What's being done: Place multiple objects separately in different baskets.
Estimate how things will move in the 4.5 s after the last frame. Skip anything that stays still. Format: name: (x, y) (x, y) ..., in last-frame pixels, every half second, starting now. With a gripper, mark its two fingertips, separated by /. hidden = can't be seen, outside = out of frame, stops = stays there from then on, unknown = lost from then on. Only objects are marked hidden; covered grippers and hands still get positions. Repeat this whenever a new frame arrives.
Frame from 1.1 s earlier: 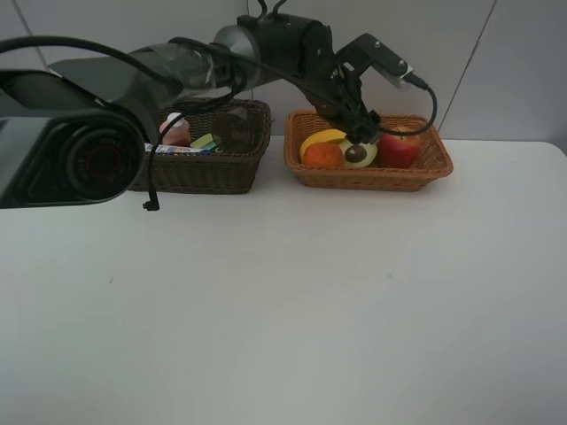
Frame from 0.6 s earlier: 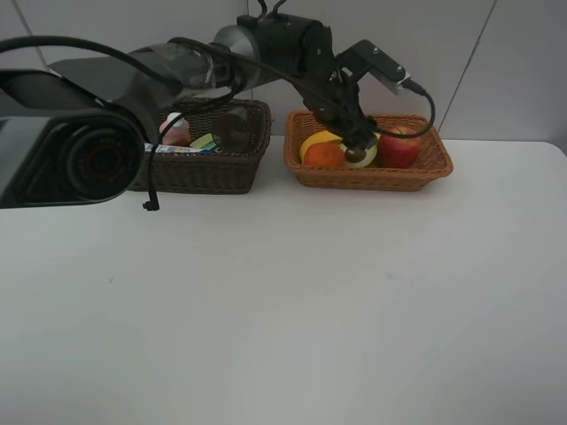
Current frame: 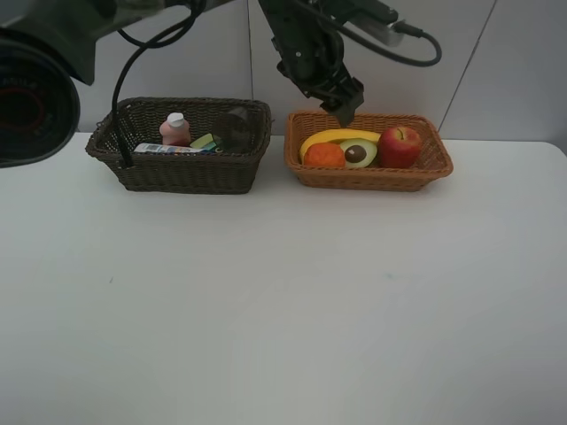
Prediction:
black robot gripper: (343, 127)/(348, 124) (332, 85)/(339, 81) (268, 104)/(278, 97) (99, 211)/(114, 198) (13, 318)/(31, 300) (0, 365)/(16, 349) (0, 368)/(12, 355) outside outside outside

